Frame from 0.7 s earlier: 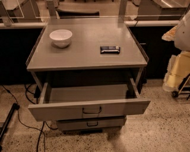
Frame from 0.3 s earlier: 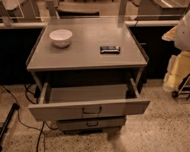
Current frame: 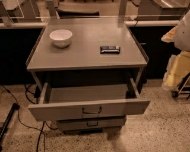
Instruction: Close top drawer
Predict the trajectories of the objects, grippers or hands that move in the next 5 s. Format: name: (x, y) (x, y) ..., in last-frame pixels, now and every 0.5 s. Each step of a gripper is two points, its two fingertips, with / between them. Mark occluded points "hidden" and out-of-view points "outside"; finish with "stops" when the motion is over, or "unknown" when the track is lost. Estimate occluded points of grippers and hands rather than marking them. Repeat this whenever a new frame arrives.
robot gripper with yellow fingers: (161, 39)/(164, 88) (159, 60)/(159, 84) (154, 87)/(155, 90) (148, 100)/(149, 103) (141, 108)/(142, 111) (136, 111)/(137, 114) (136, 112)/(136, 115) (132, 110)/(132, 113) (129, 110)/(129, 112) (127, 109)/(126, 112) (123, 108)/(122, 110)

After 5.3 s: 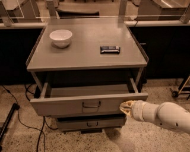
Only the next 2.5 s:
gray drawer with metal handle: (90, 98) (89, 94) (89, 89) (89, 87) stops
robot gripper with yellow fingers: (121, 105)/(120, 108) (118, 98)/(117, 101) (115, 91)/(114, 94) (112, 89)/(112, 92) (110, 88)/(110, 91) (113, 92)/(112, 95)

